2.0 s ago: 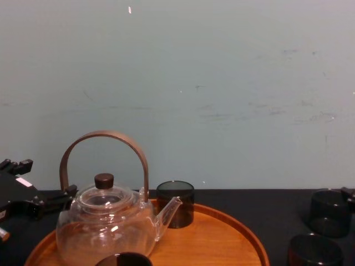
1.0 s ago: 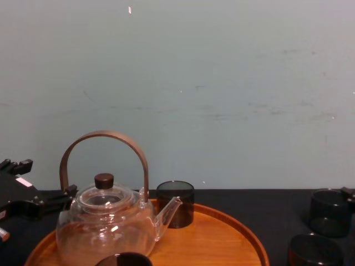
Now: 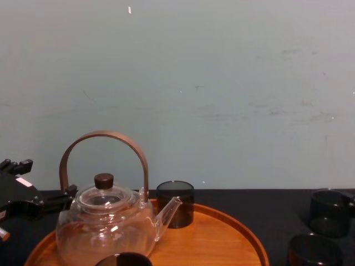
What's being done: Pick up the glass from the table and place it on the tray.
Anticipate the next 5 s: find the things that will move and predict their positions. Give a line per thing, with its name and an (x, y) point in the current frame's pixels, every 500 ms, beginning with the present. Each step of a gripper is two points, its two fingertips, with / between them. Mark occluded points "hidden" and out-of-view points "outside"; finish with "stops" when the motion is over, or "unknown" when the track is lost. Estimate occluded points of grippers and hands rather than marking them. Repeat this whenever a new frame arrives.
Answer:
smoky brown glass: (316, 253) (316, 253) (316, 253) (316, 253) (316, 253) (314, 253) (312, 252) (311, 252) (310, 252) (288, 247) (252, 241)
right gripper: (344, 200)/(354, 186) (323, 229)/(354, 212) (319, 234)/(354, 217) (317, 247)/(353, 229) (314, 261)/(352, 242) (304, 265)/(344, 248) (289, 265)/(330, 250) (286, 265)/(326, 250) (285, 265)/(325, 249) (263, 261)/(301, 241) (227, 251)/(264, 229)

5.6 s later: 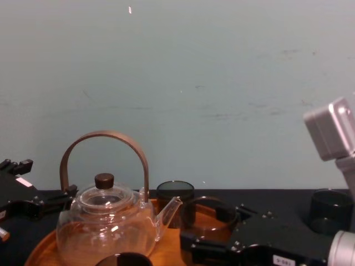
smoky brown glass: (208, 232) (199, 241) (192, 249) (189, 253) (186, 256) stops
right gripper: (184, 241)/(219, 214) (174, 255)/(210, 226) (168, 265)/(204, 242) (165, 265)/(200, 251) (162, 265)/(197, 257) (161, 265)/(197, 258) (161, 265)/(197, 259) (162, 265)/(200, 259) (170, 265)/(208, 260) (203, 265)/(240, 264) (264, 264)/(301, 251)

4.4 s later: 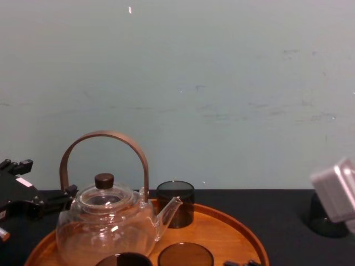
right gripper: (190, 265)/(227, 265) (254, 265)/(292, 256) (302, 256)/(335, 233) (333, 245)/(354, 225) outside (353, 238)/(354, 219) (344, 230)/(354, 212) (348, 220)/(354, 204) (342, 212)/(354, 197) (331, 213)/(354, 198) (319, 214)/(354, 201)

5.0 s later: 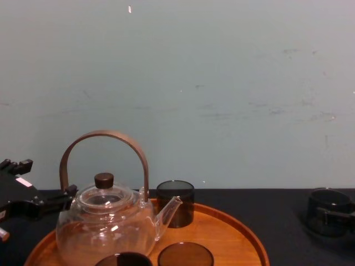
dark grey glass: (329, 212) (327, 212) (327, 212) (326, 211) (325, 210) (324, 210) (323, 210) (322, 206) (292, 189) (253, 188) (221, 198)
right gripper: (319, 214)/(354, 201) (317, 214)/(350, 200) (315, 213)/(348, 200) (311, 212)/(343, 200) (305, 211)/(336, 201) (303, 210)/(333, 200) (303, 210)/(333, 200) (302, 205)/(331, 196) (271, 190)/(301, 179) (232, 190)/(262, 179) (201, 200)/(231, 188)

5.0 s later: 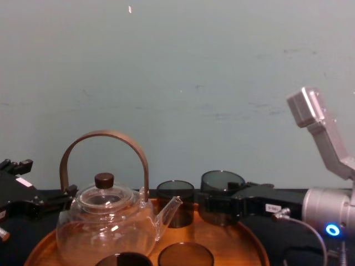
dark grey glass: (221, 198) (211, 211) (215, 222) (214, 225) (214, 227) (214, 229) stops
right gripper: (201, 200)/(231, 188) (190, 213)/(220, 200) (194, 225)/(225, 211) (194, 227)/(224, 213) (194, 230)/(224, 215) (194, 230)/(225, 216) (196, 235)/(228, 218) (219, 243)/(252, 225) (252, 235)/(285, 218) (288, 215)/(322, 201) (316, 199)/(352, 187)

